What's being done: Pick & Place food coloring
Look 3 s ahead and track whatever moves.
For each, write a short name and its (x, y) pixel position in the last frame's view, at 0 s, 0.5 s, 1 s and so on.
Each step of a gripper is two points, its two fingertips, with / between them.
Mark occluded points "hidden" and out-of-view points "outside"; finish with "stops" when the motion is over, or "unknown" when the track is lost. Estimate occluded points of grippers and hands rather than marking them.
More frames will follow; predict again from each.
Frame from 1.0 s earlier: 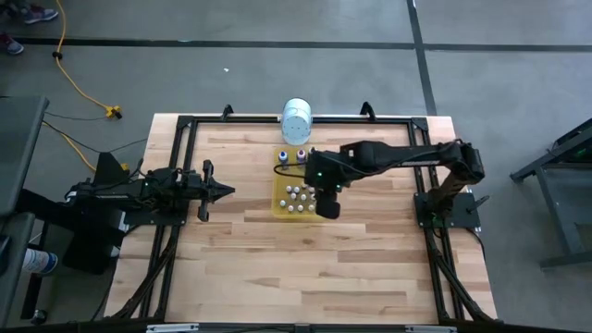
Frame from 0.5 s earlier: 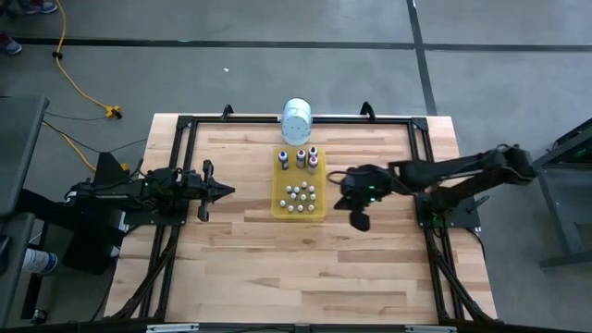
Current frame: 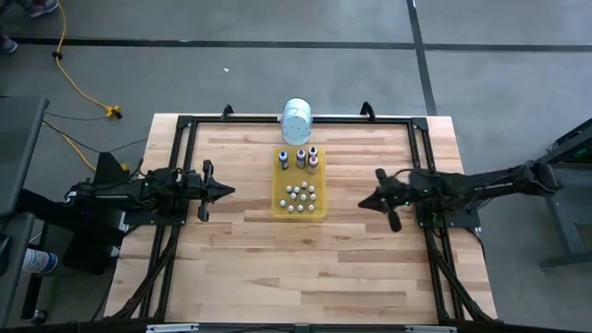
robot's right gripper: (357, 205)/(357, 205) (374, 199)/(374, 199) (381, 194)/(381, 194) (379, 190)/(379, 190) (374, 187)/(374, 187) (373, 181)/(373, 181) (373, 181)/(373, 181)

